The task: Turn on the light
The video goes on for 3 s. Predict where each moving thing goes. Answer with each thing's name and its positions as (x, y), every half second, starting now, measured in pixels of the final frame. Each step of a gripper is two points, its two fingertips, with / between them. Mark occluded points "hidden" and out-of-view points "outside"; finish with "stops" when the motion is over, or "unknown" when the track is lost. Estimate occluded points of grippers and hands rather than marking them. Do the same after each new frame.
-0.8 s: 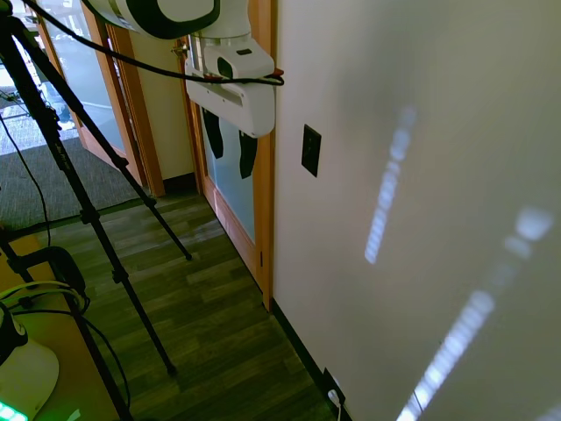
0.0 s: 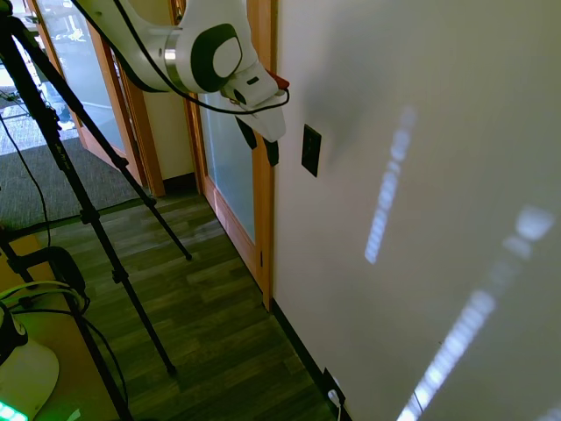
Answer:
robot gripper: (254, 148)/(273, 165) (280, 152)/(296, 168) (298, 148)/(313, 164) (300, 154)/(314, 169) (301, 152)/(314, 167) stops

